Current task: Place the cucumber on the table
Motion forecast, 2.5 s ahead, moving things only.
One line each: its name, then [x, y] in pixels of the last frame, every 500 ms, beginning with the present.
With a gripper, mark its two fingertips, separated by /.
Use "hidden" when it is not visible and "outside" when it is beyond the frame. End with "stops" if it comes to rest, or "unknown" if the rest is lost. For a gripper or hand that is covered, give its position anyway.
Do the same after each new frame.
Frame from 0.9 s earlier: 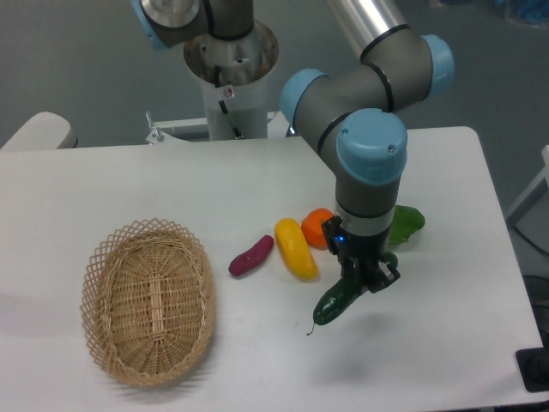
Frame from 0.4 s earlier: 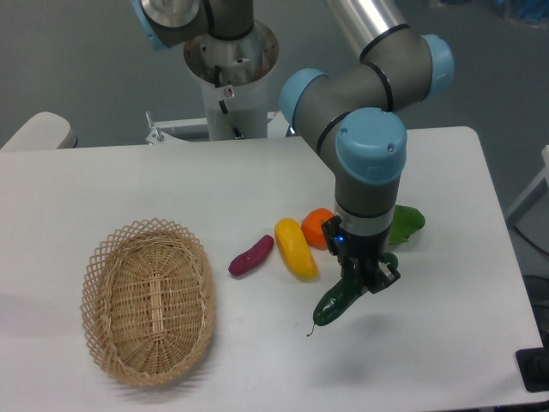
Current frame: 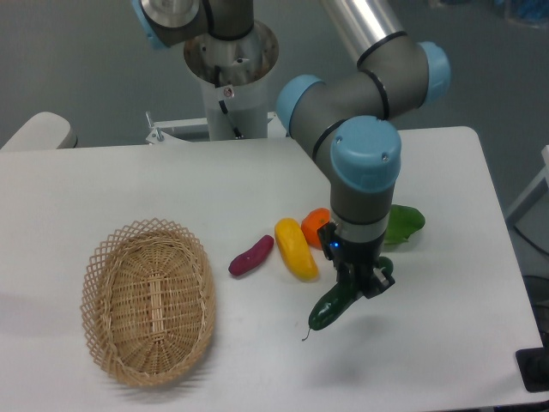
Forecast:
dark green cucumber: [349, 292] [343, 321] stops
gripper: [357, 291]/[348, 281] [350, 322]/[341, 313] [355, 325]/[345, 317] [351, 322]/[341, 313] [370, 333]/[333, 301] [390, 328]/[348, 296]

